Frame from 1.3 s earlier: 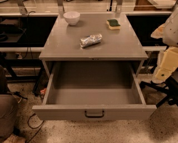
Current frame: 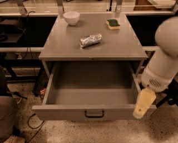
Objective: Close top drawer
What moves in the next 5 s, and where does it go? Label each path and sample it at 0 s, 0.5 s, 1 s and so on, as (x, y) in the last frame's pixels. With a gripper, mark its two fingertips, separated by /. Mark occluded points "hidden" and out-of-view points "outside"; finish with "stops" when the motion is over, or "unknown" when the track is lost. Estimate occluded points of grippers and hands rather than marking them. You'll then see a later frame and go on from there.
gray drawer with black handle: (94, 90) (94, 90) (94, 90) (94, 90) (94, 89) (94, 87) (94, 85) (94, 82) (94, 77) (93, 74) (93, 70)
robot gripper: (137, 117)/(139, 108) (137, 133)/(139, 125) (140, 139)/(141, 133) (139, 130)/(137, 125) (137, 125)/(133, 119) (133, 120)/(129, 115) (130, 116)/(126, 111) (126, 108)/(122, 103) (123, 103)/(120, 97) (119, 96)/(115, 91) (114, 89)/(111, 84)

